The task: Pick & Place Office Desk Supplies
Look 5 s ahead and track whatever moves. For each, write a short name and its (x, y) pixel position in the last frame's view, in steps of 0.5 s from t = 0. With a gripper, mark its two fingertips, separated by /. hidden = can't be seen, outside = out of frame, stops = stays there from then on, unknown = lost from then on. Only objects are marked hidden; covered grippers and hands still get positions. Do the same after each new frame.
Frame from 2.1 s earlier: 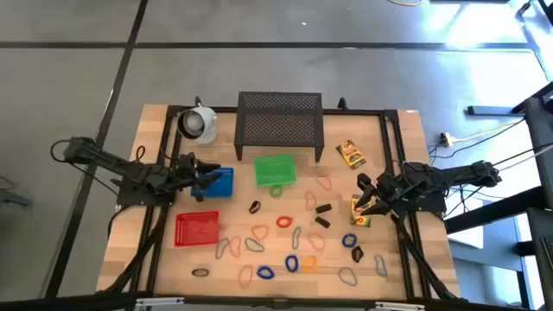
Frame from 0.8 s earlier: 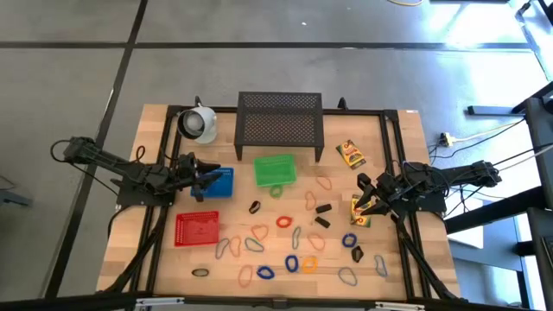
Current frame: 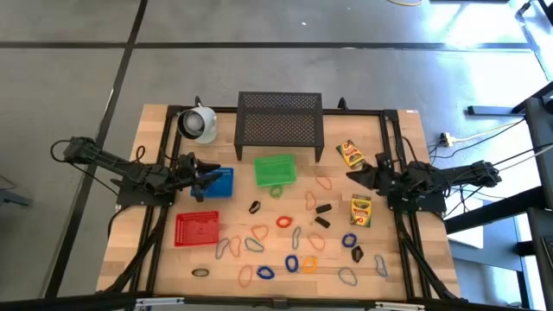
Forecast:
robot's left gripper: (222, 167)/(223, 174) (222, 167)/(223, 174) (217, 159)/(217, 166) (239, 161)/(240, 171) (260, 186)/(263, 195) (260, 205)/(264, 213) (261, 204)/(267, 211) (255, 200)/(261, 206) (255, 198)/(261, 205) (252, 204)/(257, 210) (255, 202)/(255, 202)
robot's right gripper: (348, 175)/(346, 173) (348, 173)/(346, 171) (348, 170)/(347, 169) (349, 167)/(347, 165) (348, 168)/(347, 166) (347, 177)/(345, 174) (348, 191)/(345, 187) stops

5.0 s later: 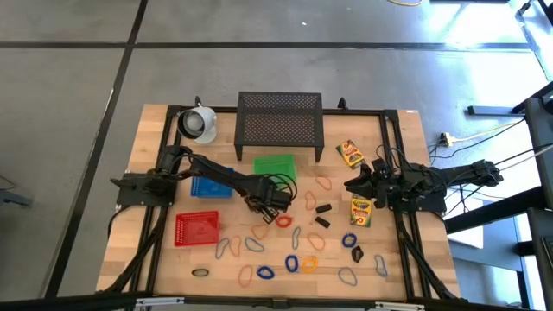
black hair tie: (254, 207) hidden hidden hidden (219, 186) hidden hidden (219, 186) stops
blue hair tie: (265, 272) (265, 272) (265, 272) (265, 272) (265, 272) (265, 272) (265, 272) (265, 272) (265, 272) (266, 270) (279, 255)
robot's left gripper: (255, 202)/(255, 202) (237, 172)/(237, 172) (217, 178)/(217, 178) (217, 181)/(218, 181) (214, 178)/(219, 181) (236, 171)/(243, 176) (278, 232)/(279, 242) (268, 262)/(267, 272) (269, 263)/(266, 273) (265, 261)/(263, 266) (275, 257)/(275, 257)
robot's right gripper: (346, 189)/(344, 184) (345, 180)/(344, 176) (345, 178)/(344, 174) (345, 177)/(345, 173) (345, 176)/(345, 173) (345, 177)/(344, 173) (345, 181)/(344, 177) (345, 186)/(343, 181) (341, 188)/(341, 184) stops

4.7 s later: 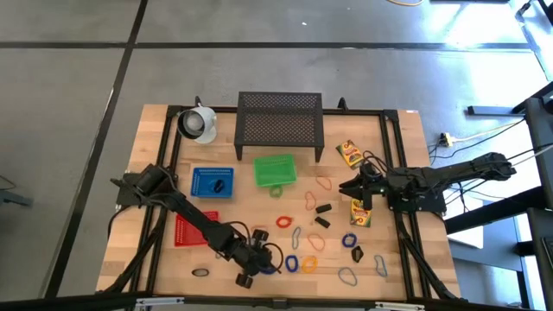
blue hair tie: (267, 269) (288, 246) (291, 183) hidden hidden hidden hidden hidden (267, 177) stops
robot's left gripper: (264, 262)/(263, 263) (285, 238)/(285, 238) (294, 175)/(294, 175) (283, 162)/(284, 163) (271, 167)/(272, 168) (270, 171)/(271, 172) (266, 172)/(271, 177) (274, 178)/(280, 184) (278, 216)/(283, 224) (286, 226)/(289, 234) (285, 223)/(287, 231)

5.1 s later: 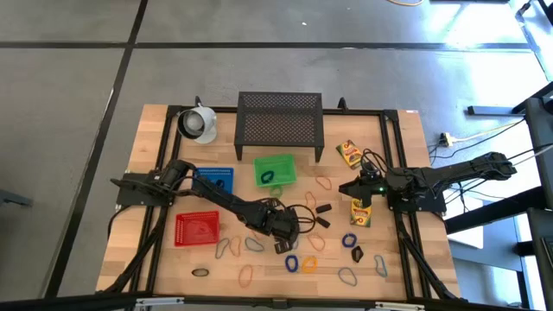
robot's left gripper: (283, 225)/(285, 232) (283, 227)/(283, 228) (289, 199)/(290, 200) (290, 171)/(290, 171) (280, 169)/(281, 170) (277, 175)/(279, 176) (276, 178)/(284, 183) (277, 196)/(282, 206) (277, 194)/(282, 202) (275, 194)/(280, 202) (273, 193)/(277, 198)

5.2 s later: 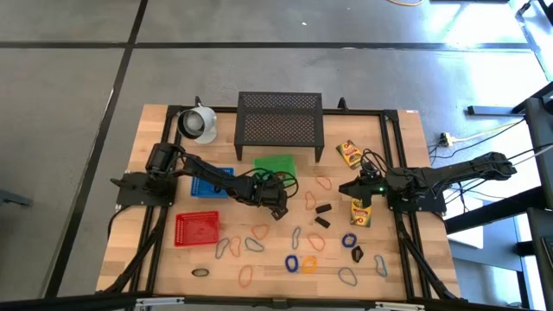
green hair tie: hidden hidden hidden (312, 166) (289, 164) hidden hidden hidden (274, 171) stops
robot's left gripper: (273, 196)/(275, 198) (292, 204)/(292, 204) (326, 178)/(326, 179) (311, 168)/(312, 168) (286, 170)/(287, 170) (272, 169)/(272, 169) (269, 170)/(272, 172) (278, 177)/(283, 183) (266, 210)/(271, 219) (258, 219)/(262, 231) (255, 225)/(258, 232)
robot's right gripper: (339, 190)/(339, 187) (339, 190)/(339, 187) (339, 190)/(339, 187) (339, 189)/(339, 186) (338, 182)/(339, 180) (338, 182)/(339, 179) (340, 182)/(341, 178) (334, 194)/(337, 185) (335, 204)/(336, 195) stops

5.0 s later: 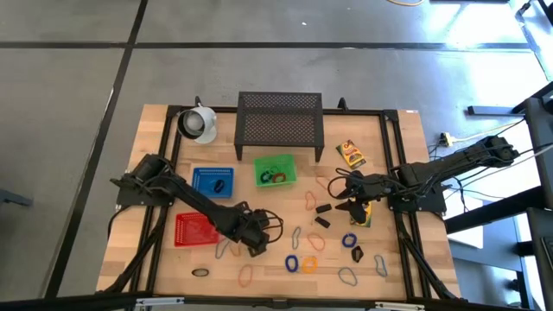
pink rubber band: hidden hidden (270, 210) (268, 203) hidden hidden hidden hidden (219, 184) stops
robot's left gripper: (255, 225)/(258, 232) (259, 222)/(259, 222) (275, 208)/(275, 208) (271, 200)/(271, 200) (256, 183)/(256, 184) (217, 178)/(217, 178) (214, 178)/(219, 181) (240, 192)/(243, 201) (246, 251)/(244, 260) (255, 250)/(254, 259) (251, 247)/(250, 253)
robot's right gripper: (336, 208)/(337, 198) (335, 205)/(336, 195) (332, 197)/(335, 188) (330, 190)/(334, 183) (329, 186)/(334, 180) (329, 176)/(335, 171) (329, 176)/(335, 171) (329, 176)/(335, 170) (328, 186)/(333, 179) (328, 189)/(333, 182) (328, 191)/(332, 184)

